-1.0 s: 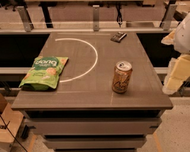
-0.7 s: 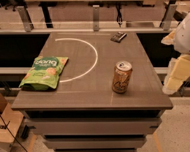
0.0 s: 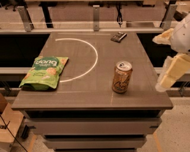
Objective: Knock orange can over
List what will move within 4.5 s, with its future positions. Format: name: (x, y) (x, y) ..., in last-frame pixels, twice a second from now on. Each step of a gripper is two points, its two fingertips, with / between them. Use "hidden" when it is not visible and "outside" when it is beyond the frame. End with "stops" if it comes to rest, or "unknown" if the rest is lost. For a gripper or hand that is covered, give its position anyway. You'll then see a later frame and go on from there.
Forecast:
orange soda can: (122, 77) (122, 77) (122, 77) (122, 77) (122, 77) (122, 77) (121, 76) (121, 72) (124, 65) (123, 69)
robot gripper: (159, 88)/(154, 40) (145, 88)/(138, 43) (141, 90)/(135, 45) (133, 90)/(129, 49) (128, 91)/(125, 53) (123, 91)/(121, 58) (117, 86)/(118, 62) (115, 80)/(117, 62) (118, 73)/(119, 56) (119, 78)/(118, 61)

